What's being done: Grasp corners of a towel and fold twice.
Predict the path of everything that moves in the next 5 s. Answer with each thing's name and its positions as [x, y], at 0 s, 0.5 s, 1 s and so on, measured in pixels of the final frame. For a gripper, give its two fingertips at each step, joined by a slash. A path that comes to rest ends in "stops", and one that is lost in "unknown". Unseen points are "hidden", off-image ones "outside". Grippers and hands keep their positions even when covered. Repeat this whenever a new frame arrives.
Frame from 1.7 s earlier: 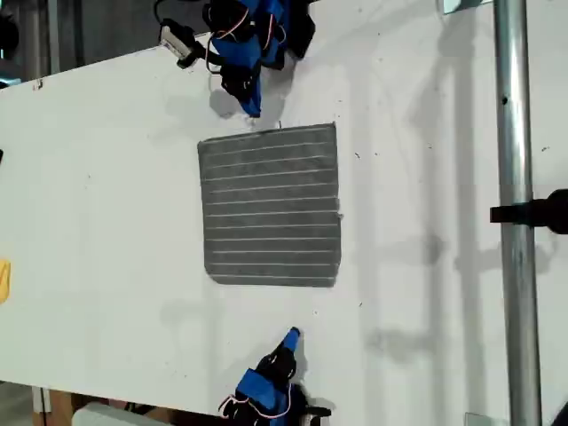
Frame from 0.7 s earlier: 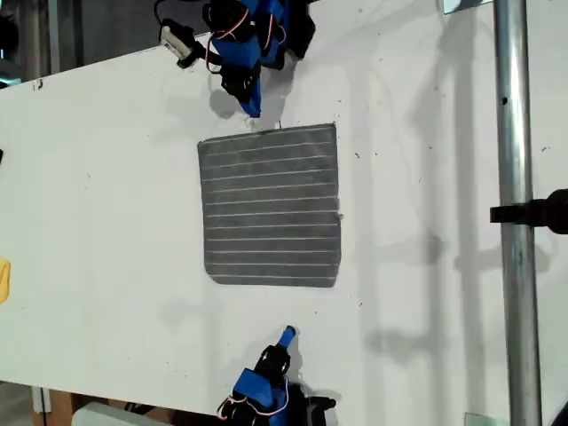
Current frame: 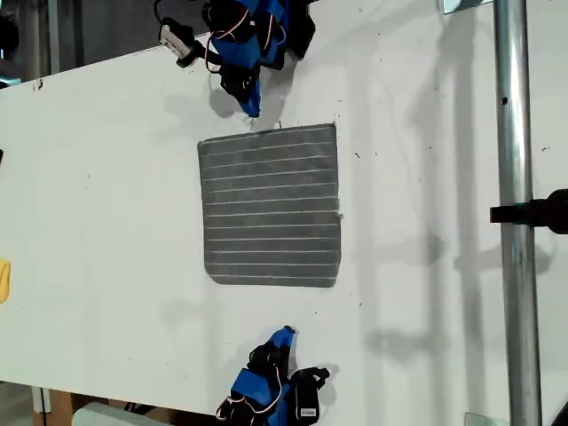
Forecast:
gray striped towel: [271, 207] [271, 207] [271, 207] [271, 207] [271, 207] [270, 205] [269, 203] [272, 203] [276, 202] [268, 202] [258, 202]
robot's left gripper: [287, 326]/[287, 326] [278, 325]/[278, 325] [283, 308]/[283, 308] [289, 303]/[289, 303] [291, 299]/[291, 299] [294, 297]/[294, 298] [306, 273]/[299, 288] [330, 266]/[323, 278] [330, 264]/[330, 265] [323, 283]/[323, 284] [271, 268]/[271, 269]
robot's right gripper: [256, 107]/[256, 108] [256, 118]/[256, 118] [283, 108]/[284, 108] [294, 115]/[315, 133] [302, 126]/[318, 140] [303, 131]/[303, 131] [303, 132]/[303, 132] [302, 132]/[303, 133] [307, 132]/[307, 132] [317, 138]/[317, 138] [252, 139]/[252, 140]

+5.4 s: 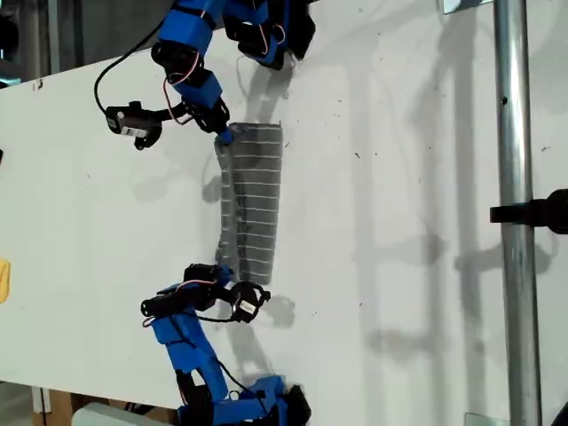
gray striped towel: [250, 202] [252, 203] [253, 204] [253, 204] [253, 204] [253, 204] [252, 207] [257, 186] [261, 185] [259, 200] [258, 202]
robot's left gripper: [231, 269]/[231, 269] [248, 265]/[248, 266] [254, 270]/[252, 281] [257, 295]/[254, 314] [308, 326]/[304, 340] [301, 338]/[300, 351] [287, 330]/[289, 335] [289, 328]/[290, 333] [290, 326]/[291, 331] [292, 326]/[293, 332] [287, 325]/[289, 331]
robot's right gripper: [223, 135]/[223, 135] [255, 129]/[255, 130] [256, 131]/[261, 141] [256, 105]/[256, 133] [271, 91]/[267, 127] [265, 99]/[258, 134] [260, 127]/[253, 156] [253, 132]/[253, 133] [242, 151]/[242, 152] [234, 185]/[232, 198] [269, 126]/[269, 127]

